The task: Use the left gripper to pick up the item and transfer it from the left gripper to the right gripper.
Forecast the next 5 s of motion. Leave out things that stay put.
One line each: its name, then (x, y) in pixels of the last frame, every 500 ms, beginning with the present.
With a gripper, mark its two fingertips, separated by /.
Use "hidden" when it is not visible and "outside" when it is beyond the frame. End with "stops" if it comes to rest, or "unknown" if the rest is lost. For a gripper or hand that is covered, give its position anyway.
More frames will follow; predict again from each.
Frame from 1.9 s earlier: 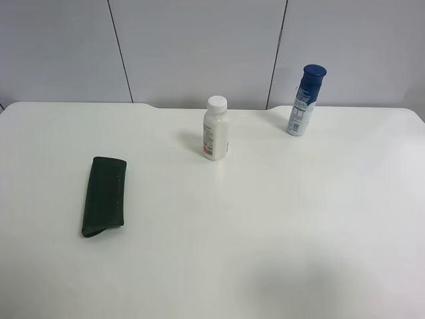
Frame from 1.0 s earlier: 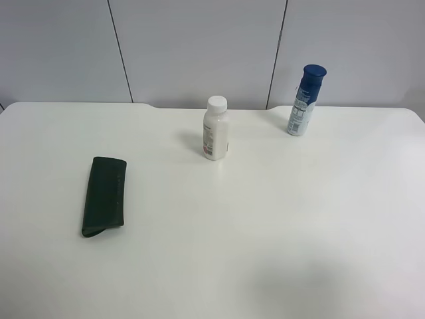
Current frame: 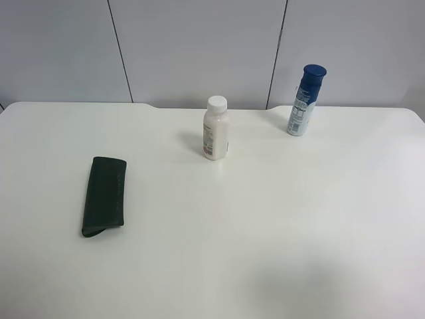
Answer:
black leather pouch: (105, 195) (105, 195) (105, 195) (105, 195) (105, 195) (105, 195) (102, 193) (105, 186) (129, 185) (153, 183) (170, 176)
left gripper: outside (0, 179)/(48, 170) (29, 190)/(89, 184) (57, 208)/(116, 199) (72, 222)/(127, 208) (78, 226)/(128, 213) (86, 221)/(120, 214) (87, 212)/(119, 208) (105, 207)/(124, 213) (123, 202)/(129, 218) (140, 196)/(145, 212)

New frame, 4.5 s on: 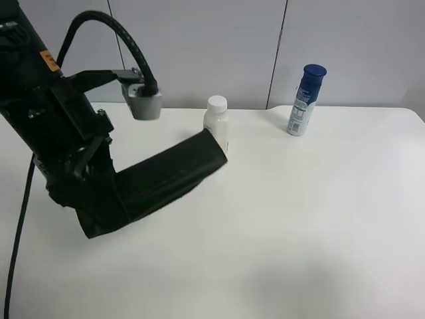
black leather pouch: (154, 183) (171, 176) (187, 168) (195, 166) (196, 166) (207, 161) (230, 149) (249, 140) (249, 136) (241, 129) (236, 124)
left gripper: (124, 201)/(129, 218) (141, 195)/(146, 212) (157, 189)/(163, 206) (163, 187)/(168, 205) (163, 186)/(167, 205) (172, 181)/(177, 201) (193, 171)/(197, 190) (209, 162)/(214, 181) (211, 161)/(215, 181) (206, 148)/(211, 193) (193, 120)/(197, 192)
right gripper: outside outside outside outside (371, 131)/(412, 153) (330, 107)/(365, 145) (286, 82)/(312, 138) (275, 76)/(297, 140) (279, 91)/(294, 133) (283, 107)/(293, 122) (284, 108)/(293, 121)

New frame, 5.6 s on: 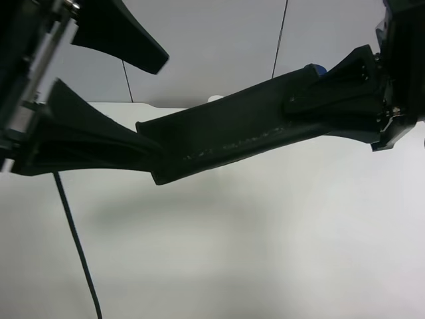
black leather pouch: (236, 124) (238, 134) (238, 132) (244, 138) (250, 145) (275, 165) (307, 166) (306, 172) (298, 187) (294, 194) (296, 200)
right gripper: (284, 108)/(293, 121) (286, 113)/(294, 126) (286, 111)/(295, 124) (289, 118)/(297, 130) (292, 124)/(300, 136) (307, 147)/(316, 155) (330, 145)/(339, 150) (323, 149)/(331, 153) (312, 163)/(321, 166) (306, 169)/(318, 173) (294, 164)/(337, 167)

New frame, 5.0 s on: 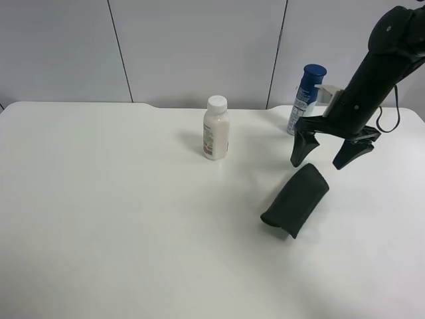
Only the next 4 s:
right gripper: (294, 164)/(337, 167) (298, 158)/(344, 161) (337, 103)/(392, 105) (408, 43)/(420, 44) outside outside outside outside outside

